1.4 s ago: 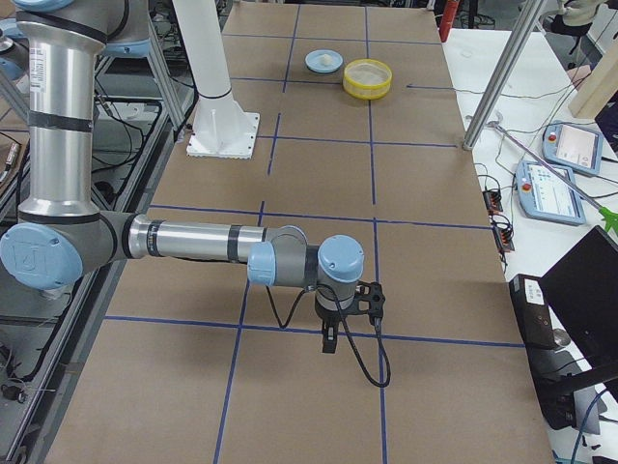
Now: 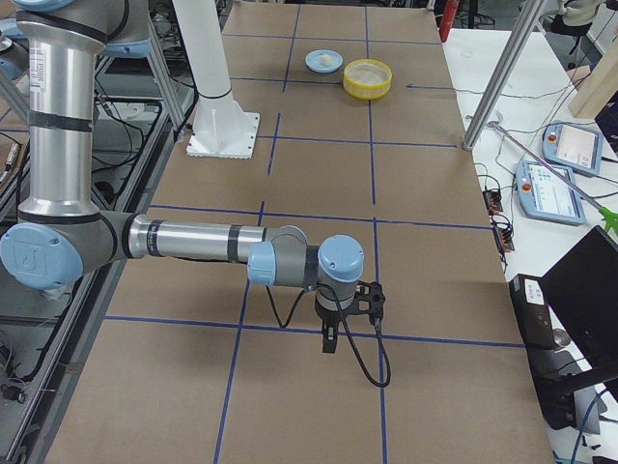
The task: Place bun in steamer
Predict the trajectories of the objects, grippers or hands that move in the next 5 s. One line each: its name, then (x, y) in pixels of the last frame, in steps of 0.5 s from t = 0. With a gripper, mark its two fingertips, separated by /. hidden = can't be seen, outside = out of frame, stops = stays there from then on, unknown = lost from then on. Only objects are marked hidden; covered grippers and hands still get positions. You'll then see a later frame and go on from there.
white bun: (326, 60) (326, 60) (326, 60) (326, 60) (326, 60) (326, 60) (326, 60) (326, 59) (330, 60) (343, 61) (356, 63)
right gripper: outside outside (335, 46)/(342, 38) (327, 56)/(335, 48) (323, 63)/(330, 55) (323, 64)/(330, 56) (323, 65)/(329, 58) (325, 64)/(326, 57) (331, 63)/(329, 58) (344, 65)/(342, 59) (357, 67)/(355, 61)

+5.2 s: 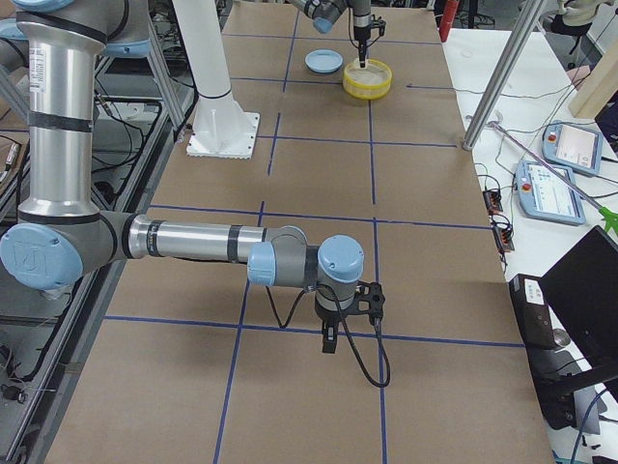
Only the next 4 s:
white bun: (361, 64) (361, 69) (360, 74) stops
right gripper: (362, 68)/(361, 62) (362, 73)/(362, 67) (362, 79)/(362, 72) (362, 82)/(362, 74) outside outside outside outside outside

